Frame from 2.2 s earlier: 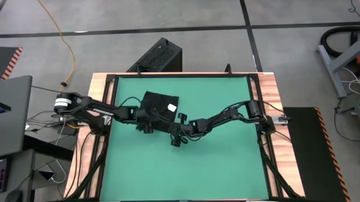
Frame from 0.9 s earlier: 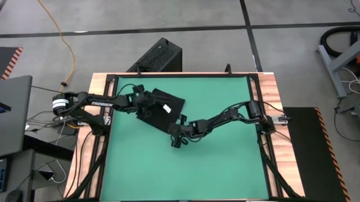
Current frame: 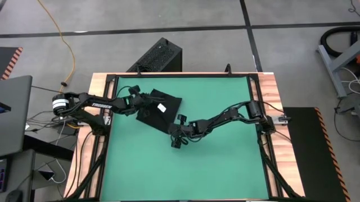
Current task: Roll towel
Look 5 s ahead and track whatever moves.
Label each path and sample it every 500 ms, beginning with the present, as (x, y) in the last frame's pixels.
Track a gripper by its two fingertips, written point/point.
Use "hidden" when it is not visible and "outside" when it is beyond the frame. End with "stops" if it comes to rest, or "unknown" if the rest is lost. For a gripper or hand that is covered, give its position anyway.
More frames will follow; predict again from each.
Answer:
robot's left gripper: (147, 96)/(147, 96) (145, 99)/(145, 101) (145, 104)/(147, 108) (136, 109)/(139, 112) (137, 112)/(140, 116) (141, 116)/(141, 116) (137, 118)/(137, 118) (136, 118)/(137, 119) (134, 115)/(137, 119) (149, 119)/(151, 122) (148, 122)/(148, 122)

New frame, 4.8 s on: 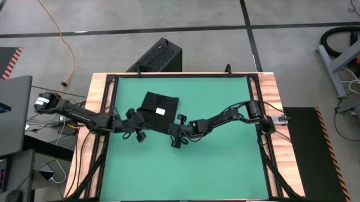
black towel with white tag: (157, 112) (159, 112) (160, 113) (160, 114) (160, 118) (160, 120) (154, 124) (149, 126) stops
robot's left gripper: (149, 123)/(150, 123) (148, 123)/(148, 123) (151, 127)/(151, 127) (151, 127)/(151, 127) (149, 133)/(149, 133) (153, 134)/(153, 134) (158, 135)/(158, 135) (162, 137)/(162, 137) (158, 143)/(158, 143) stops
robot's right gripper: (170, 132)/(170, 132) (170, 131)/(171, 130) (170, 137)/(169, 132) (174, 138)/(173, 132) (177, 116)/(176, 112) (174, 111)/(173, 108) (180, 111)/(180, 108) (166, 128)/(167, 125) (172, 131)/(170, 126) (175, 125)/(171, 119) (175, 124)/(172, 119)

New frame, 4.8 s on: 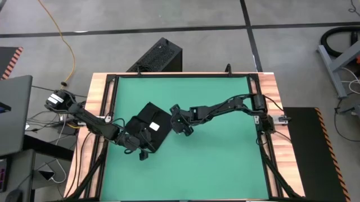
robot's left gripper: (157, 143)/(157, 143) (157, 144)/(157, 144) (157, 144)/(157, 144) (157, 144)/(157, 144) (157, 141)/(157, 141) (157, 153)/(157, 153) (155, 152)/(155, 154) (152, 163)/(152, 166) (155, 166)/(153, 173) (148, 152)/(148, 156) (152, 153)/(152, 159)
robot's right gripper: (175, 124)/(172, 119) (175, 123)/(172, 119) (175, 123)/(173, 120) (175, 122)/(174, 120) (173, 117)/(173, 117) (175, 128)/(175, 128) (175, 132)/(175, 132) stops

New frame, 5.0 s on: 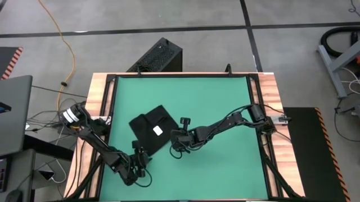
black towel with white tag: (154, 129) (153, 129) (154, 126) (154, 122) (152, 109) (166, 94) (174, 99) (174, 100) (174, 100) (174, 100) (172, 96)
robot's left gripper: (152, 153)/(152, 159) (147, 152)/(148, 154) (145, 147)/(145, 147) (140, 127)/(140, 127) (131, 98)/(131, 98) (140, 85)/(140, 85) (150, 90)/(150, 90) (154, 100)/(154, 104) (156, 98)/(158, 105) (162, 99)/(163, 103) (154, 92)/(154, 92)
robot's right gripper: (175, 131)/(175, 131) (175, 132)/(175, 132) (175, 130)/(175, 130) (169, 118)/(169, 118) (172, 102)/(172, 102) (177, 82)/(177, 82) stops

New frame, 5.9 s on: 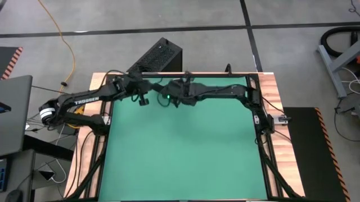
black towel with white tag: (166, 90) (169, 106) (169, 118) stops
robot's left gripper: (151, 84)/(151, 84) (152, 115)/(152, 115) (153, 133)/(153, 133) (152, 138)/(152, 138) (153, 135)/(153, 135) (154, 131)/(154, 131) (153, 131)/(153, 131) (153, 129)/(153, 131) (150, 122)/(151, 126) (154, 127)/(154, 127) (154, 128)/(154, 128)
robot's right gripper: (179, 81)/(179, 81) (181, 111)/(181, 111) (185, 130)/(185, 130) (184, 134)/(184, 134) (187, 133)/(187, 133) (185, 130)/(185, 130) (186, 131)/(186, 131) (185, 131)/(185, 131) (185, 131)/(185, 131) (185, 131)/(185, 131) (185, 129)/(185, 127)

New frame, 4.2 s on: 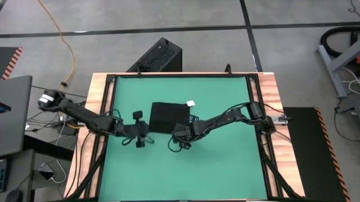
robot's left gripper: (153, 126)/(153, 129) (154, 128)/(154, 128) (154, 128)/(154, 128) (153, 128)/(153, 128) (153, 128)/(153, 128) (155, 129)/(155, 130) (153, 132)/(152, 136) (154, 127)/(153, 133) (154, 127)/(154, 129) stops
robot's right gripper: (185, 131)/(185, 131) (185, 131)/(185, 131) (185, 127)/(186, 124) (178, 132)/(178, 130) (181, 128)/(181, 127) (185, 127)/(185, 127) (185, 127)/(185, 127) (185, 128)/(185, 127) (185, 129)/(185, 128) (185, 129)/(185, 129) (184, 136)/(184, 133)

